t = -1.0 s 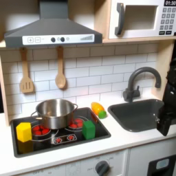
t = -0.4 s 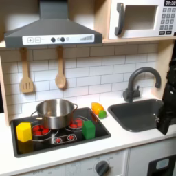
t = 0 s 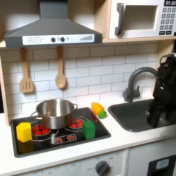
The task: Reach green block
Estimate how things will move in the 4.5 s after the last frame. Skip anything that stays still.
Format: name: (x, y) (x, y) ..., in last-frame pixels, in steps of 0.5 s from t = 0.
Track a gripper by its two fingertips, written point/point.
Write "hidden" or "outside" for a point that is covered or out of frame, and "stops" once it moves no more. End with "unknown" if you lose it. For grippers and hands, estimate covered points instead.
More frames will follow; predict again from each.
black robot gripper: (154, 128)/(174, 123) (134, 123)/(154, 118) (114, 118)/(134, 114) (101, 117)/(120, 113) (91, 119)/(109, 115) (84, 121)/(101, 117) (83, 125)/(99, 121) (84, 131)/(99, 126) (81, 139)/(97, 133) (80, 139)/(98, 134)

